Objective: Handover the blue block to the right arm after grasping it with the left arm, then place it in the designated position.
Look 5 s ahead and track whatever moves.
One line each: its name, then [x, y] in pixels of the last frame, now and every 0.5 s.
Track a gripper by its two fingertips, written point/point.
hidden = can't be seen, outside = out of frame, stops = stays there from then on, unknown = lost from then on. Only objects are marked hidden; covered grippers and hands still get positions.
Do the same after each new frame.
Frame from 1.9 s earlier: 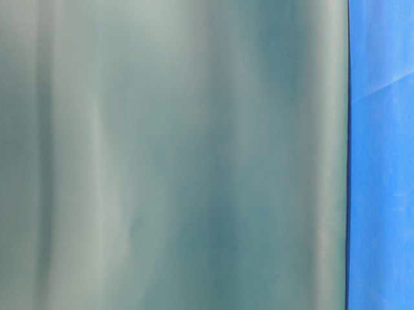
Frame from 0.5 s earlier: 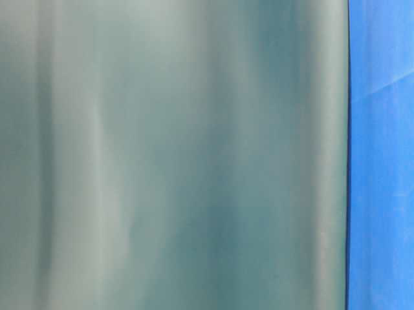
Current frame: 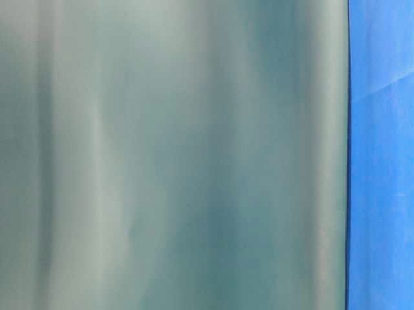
left gripper: outside [89, 218]/[116, 207] [139, 175]/[158, 173] [193, 162]/[202, 163] [232, 183]/[230, 181] [247, 188]/[244, 186] [253, 189]/[250, 187] [273, 185]/[269, 183] [323, 180]/[317, 177] outside outside

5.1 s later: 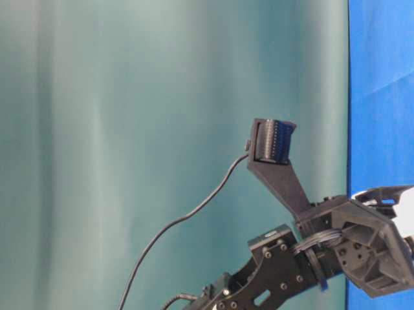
blue block: hidden hidden hidden [303, 187] [230, 187] [171, 191] [161, 194] [160, 195] [164, 195] [148, 198] [104, 210]
left gripper: outside outside outside [333, 192]/[329, 190] [258, 190]/[254, 189] [195, 192]/[197, 193] [184, 195]/[188, 195] [184, 196]/[188, 196] [188, 195]/[192, 196] [167, 193]/[175, 193] [117, 200]/[132, 196]

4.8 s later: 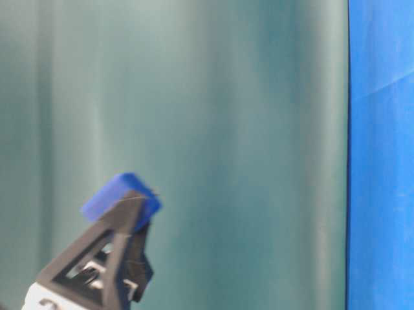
blue block: [122, 205] [76, 219] [74, 220] stops
left gripper: [137, 196]/[150, 193] [86, 206]/[103, 201] [84, 207]/[102, 202] stops

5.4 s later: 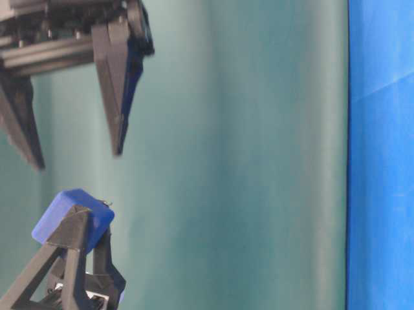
blue block: [73, 222] [73, 222] [72, 223] [72, 223] [73, 224] [73, 224] [68, 187] [62, 139] [60, 107] [65, 100] [66, 95]
left gripper: [83, 208]/[102, 203] [82, 209]/[102, 204] [82, 209]/[101, 205] [82, 209]/[101, 205] [82, 210]/[102, 205] [76, 212]/[104, 204] [75, 219]/[104, 209] [75, 227]/[104, 215] [75, 232]/[103, 219] stops
right gripper: [41, 169]/[117, 154] [34, 235]/[113, 223] [36, 249]/[112, 235] [38, 250]/[112, 235] [39, 250]/[113, 236] [38, 247]/[114, 234] [37, 210]/[109, 196] [34, 162]/[102, 148] [35, 131]/[97, 115] [41, 125]/[94, 108] [55, 112]/[74, 104]

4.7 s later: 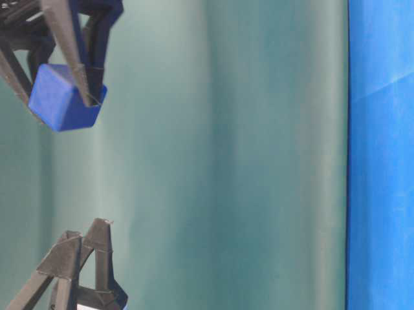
blue block: [67, 98] [65, 94] [64, 89] [66, 87] [70, 86] [120, 62] [160, 39] [166, 34] [220, 59] [329, 117] hidden
right gripper: [43, 122]/[93, 105] [62, 104]/[62, 103] [64, 98]/[56, 100] [65, 96]/[57, 98] [69, 96]/[61, 98] [120, 72]/[119, 74] [160, 50]/[164, 51] [167, 45]/[171, 45] [221, 70]/[234, 70] [330, 129]/[353, 129] outside

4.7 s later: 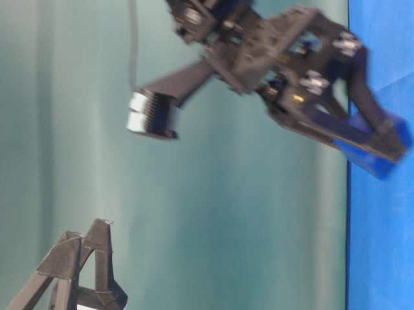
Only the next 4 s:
right gripper: [374, 155]/[400, 155] outside outside outside outside [283, 152]/[291, 152] [180, 101]/[179, 99] [140, 61]/[129, 59] [140, 61]/[128, 58]

